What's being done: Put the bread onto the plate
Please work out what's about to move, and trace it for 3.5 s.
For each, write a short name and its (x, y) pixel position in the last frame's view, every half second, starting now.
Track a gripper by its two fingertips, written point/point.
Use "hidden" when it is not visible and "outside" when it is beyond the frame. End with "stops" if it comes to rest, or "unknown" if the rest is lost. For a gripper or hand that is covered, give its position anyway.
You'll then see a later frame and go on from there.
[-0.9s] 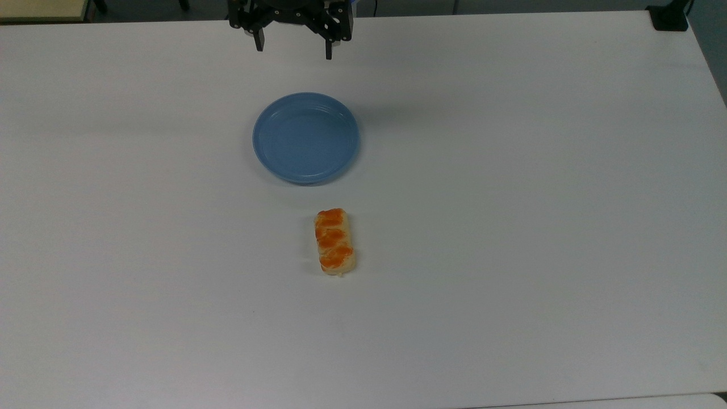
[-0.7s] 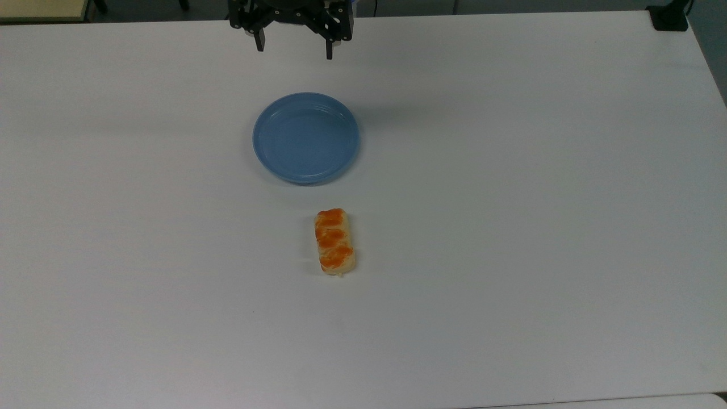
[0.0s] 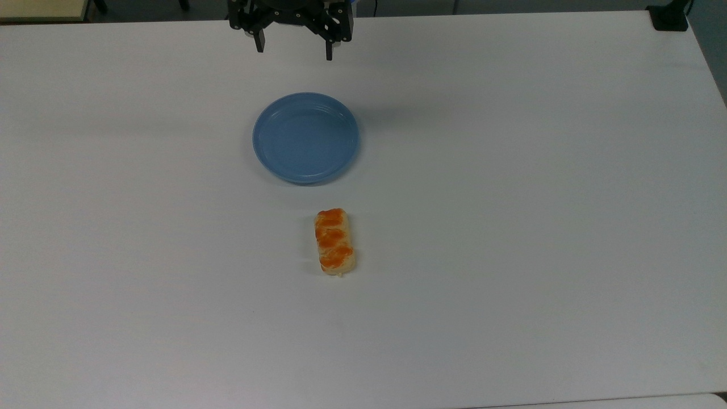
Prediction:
golden bread roll: (334, 242) (334, 242) (334, 242) (334, 242) (333, 201) (324, 153) (312, 127) (312, 130)
gripper: (265, 49)/(326, 56) (277, 100)/(337, 106) (295, 196)/(349, 201) (321, 238)/(369, 240) (340, 232)/(361, 233) (312, 137)/(334, 136) (297, 123)/(335, 121) (275, 90)/(328, 90)

